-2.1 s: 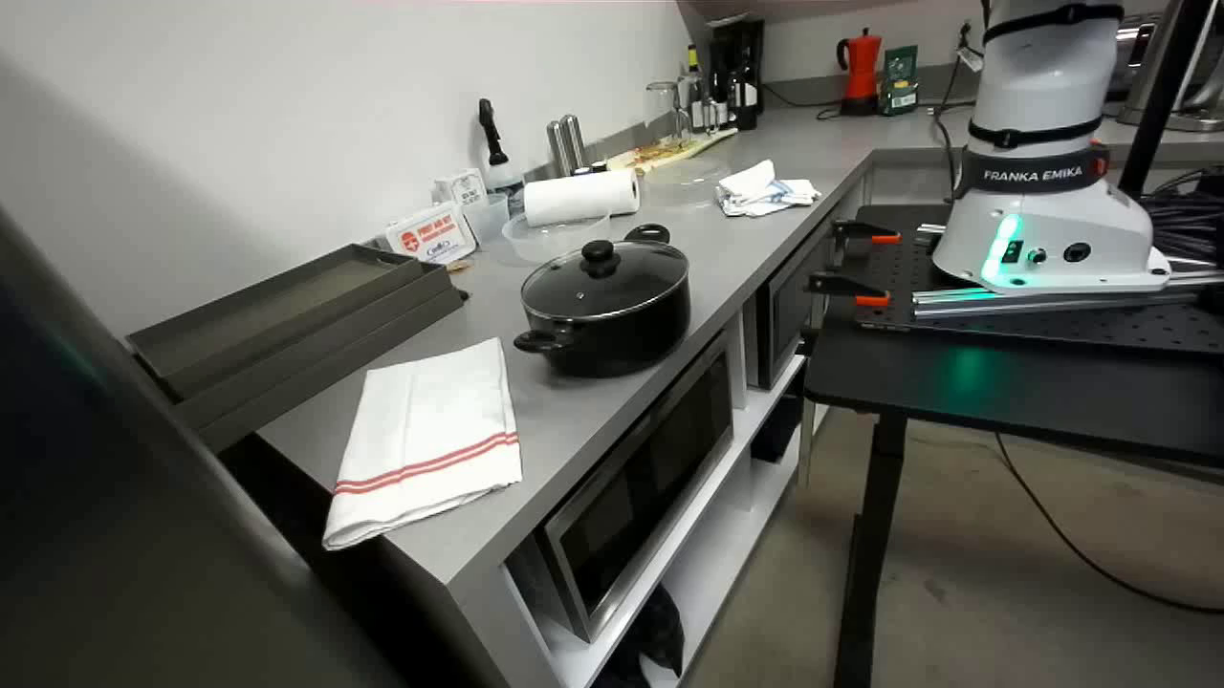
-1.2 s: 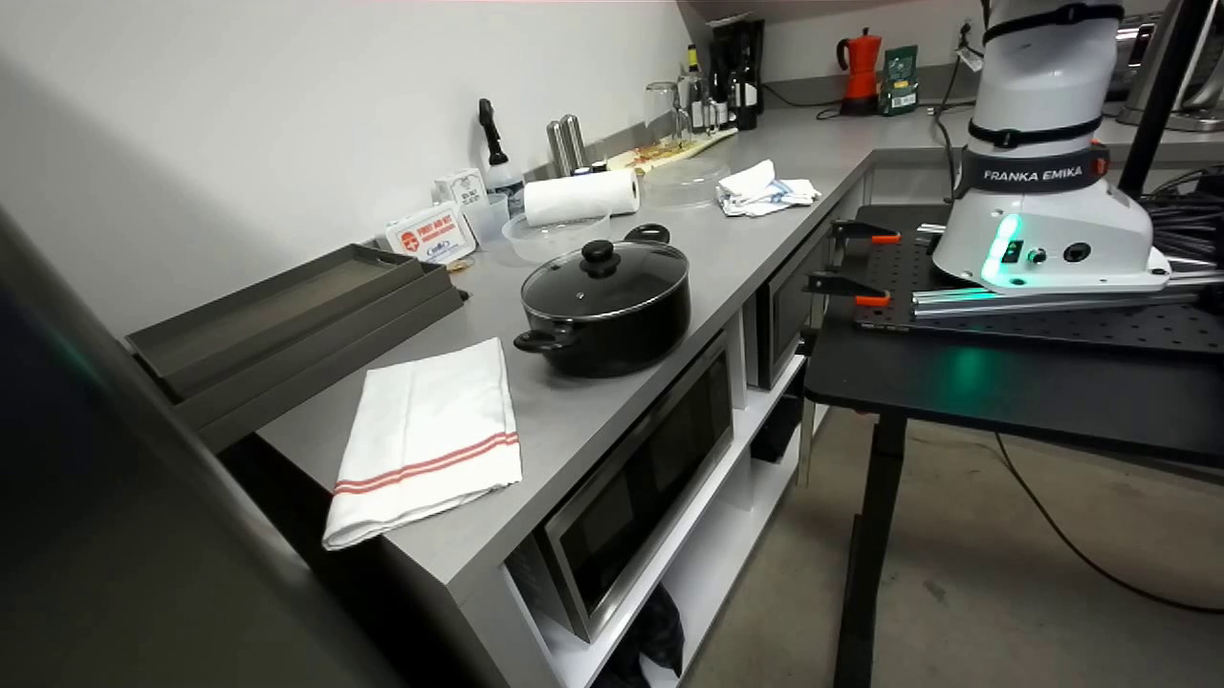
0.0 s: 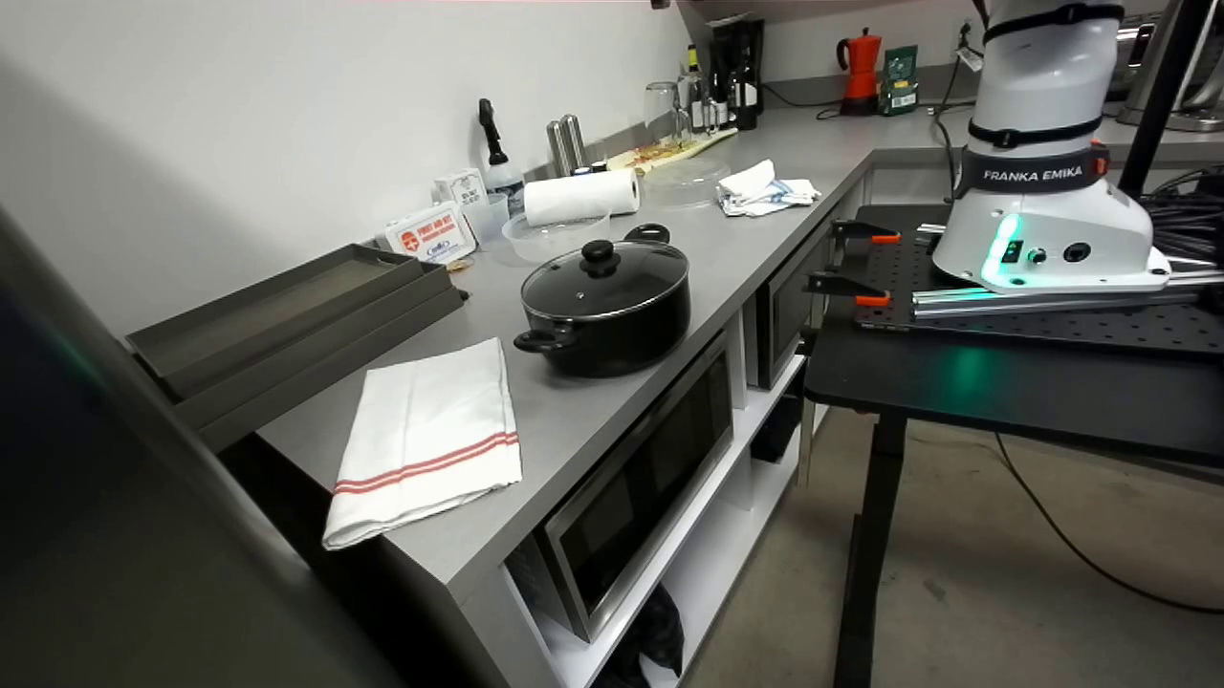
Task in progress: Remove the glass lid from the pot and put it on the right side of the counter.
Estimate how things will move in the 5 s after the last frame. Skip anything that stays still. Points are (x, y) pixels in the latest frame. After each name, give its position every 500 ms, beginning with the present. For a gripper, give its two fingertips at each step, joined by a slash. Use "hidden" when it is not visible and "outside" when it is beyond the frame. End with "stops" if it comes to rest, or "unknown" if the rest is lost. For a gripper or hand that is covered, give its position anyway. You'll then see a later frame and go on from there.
gripper: (696, 2)/(661, 12) (664, 44)/(632, 64) (634, 97)/(603, 119) (617, 139)/(590, 160) (613, 170)/(590, 187) (614, 200)/(595, 217) (611, 223)/(594, 241) (597, 236)/(581, 253) (598, 239)/(582, 255) (607, 246)/(593, 264) (607, 250)/(593, 268)

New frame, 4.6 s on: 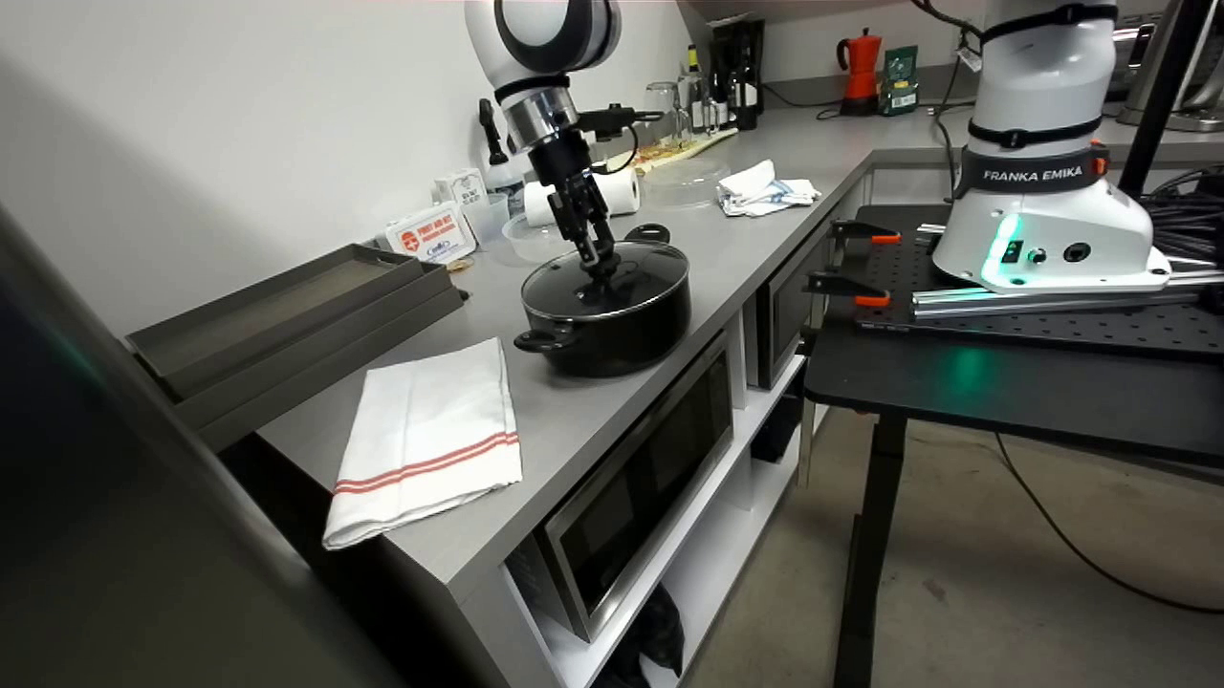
glass lid with black knob: (604, 279) (604, 279) (604, 279) (605, 278) (606, 270) (602, 247) (591, 214) (602, 176) (625, 155) (642, 161) (647, 186)
gripper: (608, 247)/(594, 265) (606, 250)/(593, 269) (601, 254)/(594, 265) (601, 254)/(595, 265) (604, 245)/(598, 255) (598, 221)/(592, 233) (591, 188)/(581, 199) (606, 149)/(591, 158) (630, 130)/(613, 138) (648, 138)/(629, 144) (656, 167)/(636, 172)

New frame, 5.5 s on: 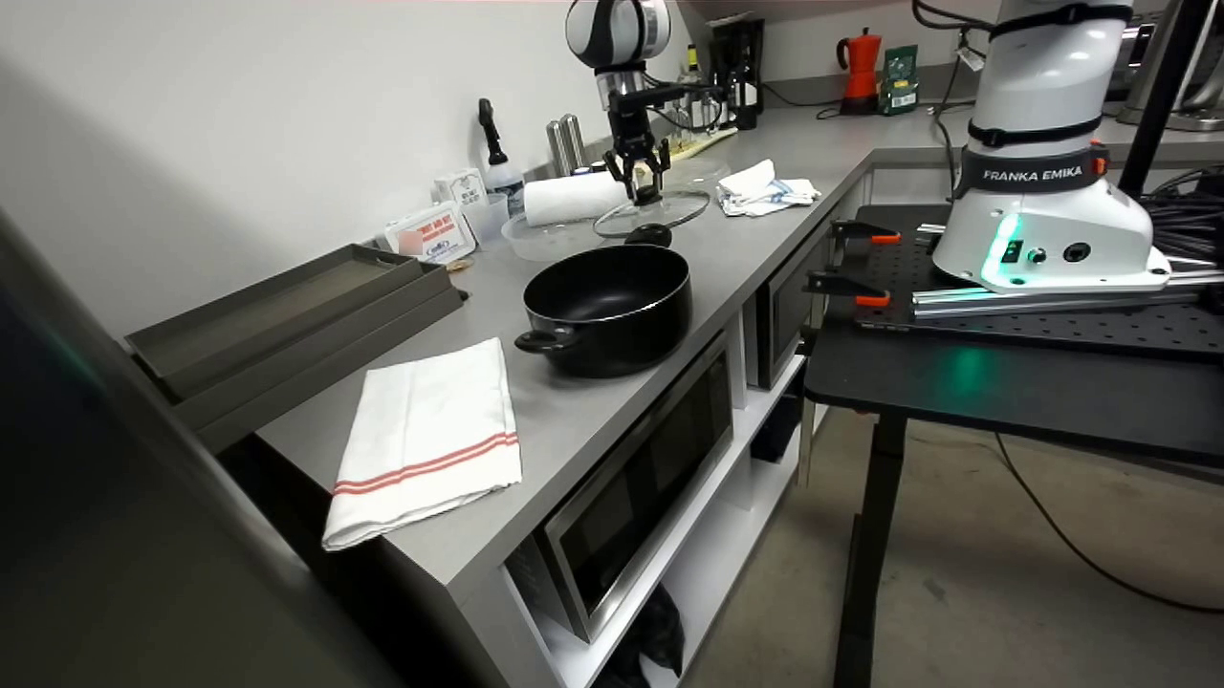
glass lid with black knob: (652, 212) (645, 228) (643, 220) (645, 210) (656, 212) (666, 225) (671, 239) stops
gripper: (658, 195)/(638, 201) (657, 213)/(636, 218) (653, 207)/(632, 212) (654, 191)/(633, 194) (667, 193)/(646, 196) (678, 206)/(657, 210) (680, 223)/(660, 229) (675, 227)/(655, 234) (674, 224)/(653, 232) (678, 214)/(643, 228) (676, 197)/(640, 211)

